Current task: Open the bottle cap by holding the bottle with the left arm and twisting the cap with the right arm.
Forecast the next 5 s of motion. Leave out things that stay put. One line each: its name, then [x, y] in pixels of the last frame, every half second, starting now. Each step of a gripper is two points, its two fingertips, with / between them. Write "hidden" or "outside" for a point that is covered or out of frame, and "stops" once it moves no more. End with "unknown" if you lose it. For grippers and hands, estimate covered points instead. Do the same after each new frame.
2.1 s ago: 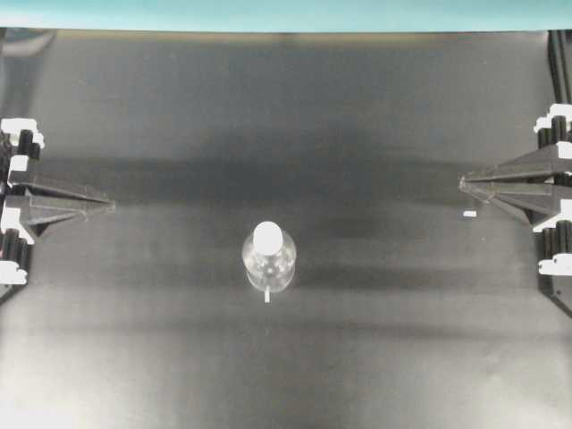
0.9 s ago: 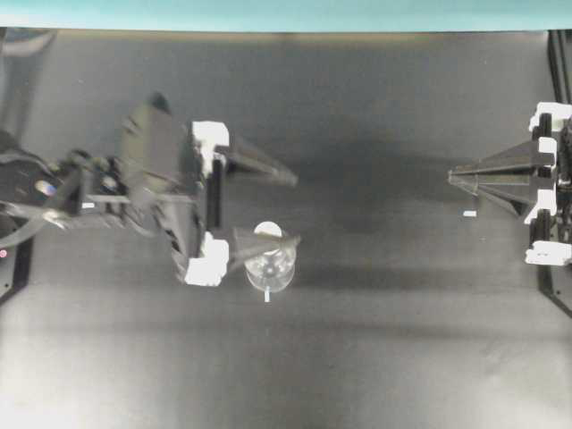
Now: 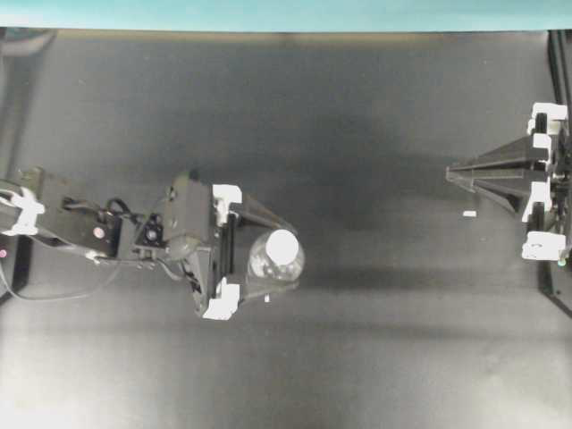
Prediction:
clear plastic bottle: [276, 259] [269, 258] [267, 259] [264, 258] [263, 258] [263, 258] [263, 258] [263, 258] [263, 259] [262, 263] [261, 269]
white bottle cap: [282, 247] [268, 240] [265, 240] [262, 240] [260, 240] [260, 240] [260, 240] [261, 241] [264, 244] [263, 247] [260, 254]
robot's left gripper: [303, 228]/[301, 290] [294, 235]/[293, 293] [288, 242]/[288, 297] [284, 248]/[283, 293] [282, 249]/[281, 295] stops
robot's right gripper: [456, 178]/[457, 170] [456, 178]/[457, 171] [457, 178]/[457, 171] [455, 201]/[455, 194] [435, 272]/[445, 218] [311, 241]/[351, 205] [252, 248]/[298, 210] [248, 255]/[291, 216] [259, 257]/[281, 233] [265, 263]/[272, 231] [276, 269]/[259, 240]

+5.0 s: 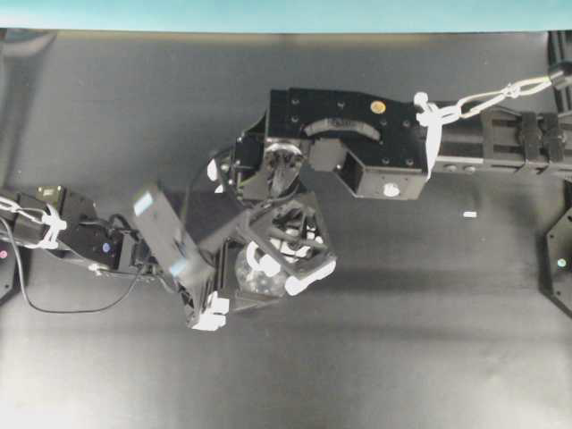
robot's right gripper: [276, 269]/[259, 240] [278, 269]/[256, 242] [286, 270]/[260, 238] [298, 265]/[259, 207] [271, 238]/[305, 178] [240, 258]/[288, 213] [242, 267]/[287, 225] [255, 257]/[277, 233] [268, 260]/[272, 229] [279, 257]/[265, 228] [284, 265]/[268, 237]

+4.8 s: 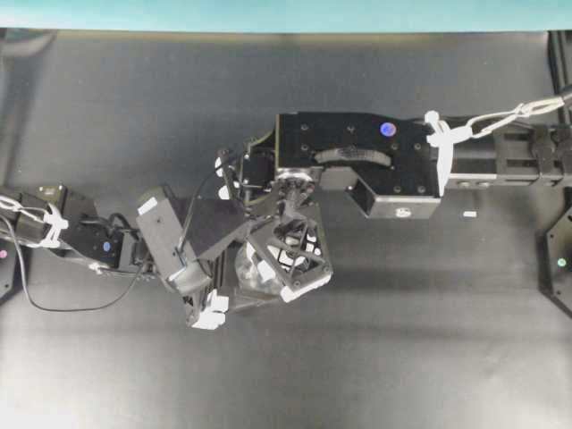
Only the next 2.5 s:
robot's right gripper: [284, 262]/[268, 234] [289, 274]/[273, 244] [292, 292]/[266, 229] [318, 267]/[302, 198] [337, 261]/[326, 191] [340, 254]/[333, 183]

